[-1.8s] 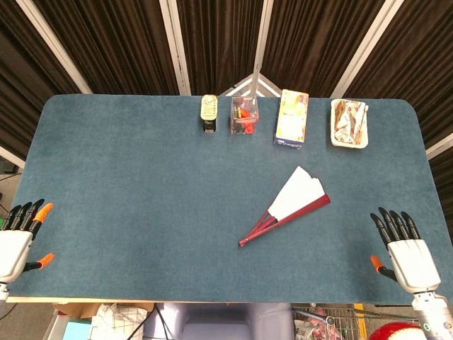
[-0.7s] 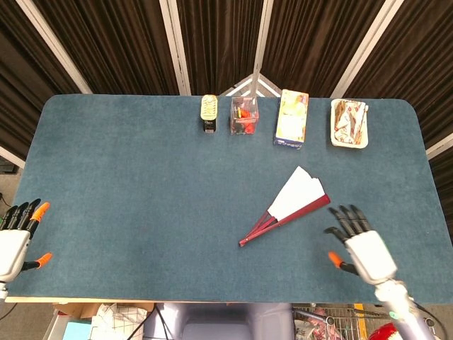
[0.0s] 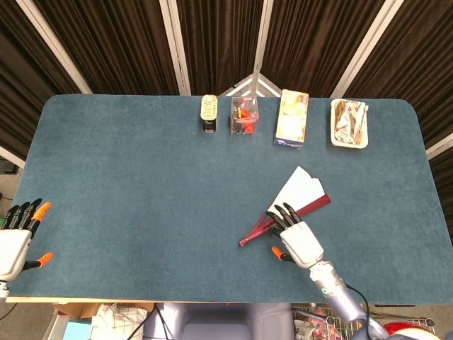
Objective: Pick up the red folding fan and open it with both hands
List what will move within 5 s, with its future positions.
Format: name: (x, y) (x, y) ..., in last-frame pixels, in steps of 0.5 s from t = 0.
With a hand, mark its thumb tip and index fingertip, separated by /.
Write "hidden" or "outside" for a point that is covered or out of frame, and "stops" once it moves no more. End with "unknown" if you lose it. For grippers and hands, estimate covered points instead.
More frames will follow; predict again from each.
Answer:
red folding fan: (292, 200) (292, 200) (292, 200) (292, 202) (290, 203) (276, 198) (244, 182) (217, 165) (213, 155) (217, 155) (220, 156)
left robot hand: (52, 253)/(50, 203) (50, 252)/(47, 202) (50, 251)/(48, 201) (52, 251)/(49, 201) (51, 251)/(48, 200) (53, 245)/(49, 194) (69, 224)/(68, 172) (113, 196)/(117, 152) (162, 180)/(168, 151) (190, 175)/(194, 153) (201, 176)/(201, 154)
right robot hand: (273, 247)/(272, 231) (261, 243)/(258, 228) (264, 234)/(261, 222) (264, 235)/(263, 225) (259, 227)/(257, 218) (248, 207)/(248, 199) (227, 177)/(229, 170) (207, 161)/(208, 154) (205, 151)/(207, 143) (209, 148)/(211, 140) (211, 148)/(213, 140)

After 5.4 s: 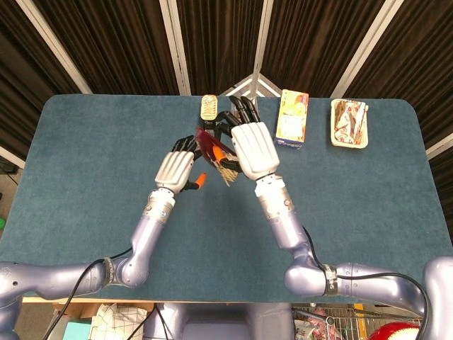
red folding fan: (224, 155) (225, 153) (222, 154) (219, 158) (219, 161) (234, 151) (266, 141) (269, 163) (269, 175) (269, 186) (265, 198)
left robot hand: (205, 174)/(204, 152) (193, 166)/(198, 152) (190, 166)/(194, 151) (200, 175)/(201, 155) (195, 171)/(196, 160) (174, 161)/(174, 155) (167, 160)/(167, 155) (166, 171)/(166, 166) (167, 179)/(167, 174) (166, 190)/(167, 185) (157, 203)/(159, 194)
right robot hand: (215, 147)/(217, 140) (217, 147)/(219, 139) (215, 149)/(217, 141) (207, 152)/(210, 144) (213, 149)/(216, 140) (255, 142)/(255, 135) (280, 140)/(282, 135) (297, 165)/(298, 159) (306, 180)/(306, 175) (309, 195)/(309, 189) (310, 215)/(305, 204)

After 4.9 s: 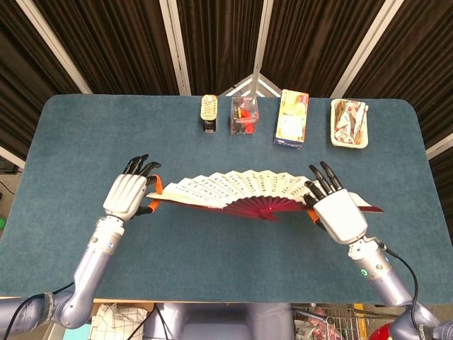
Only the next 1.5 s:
red folding fan: (263, 195) (273, 213) (272, 221) (272, 223)
left robot hand: (159, 199)/(159, 193) (152, 217)/(156, 195) (135, 226)/(141, 185) (106, 241)/(108, 190)
right robot hand: (309, 210)/(309, 203) (312, 236)/(292, 205) (319, 244)/(302, 212) (336, 247)/(322, 209)

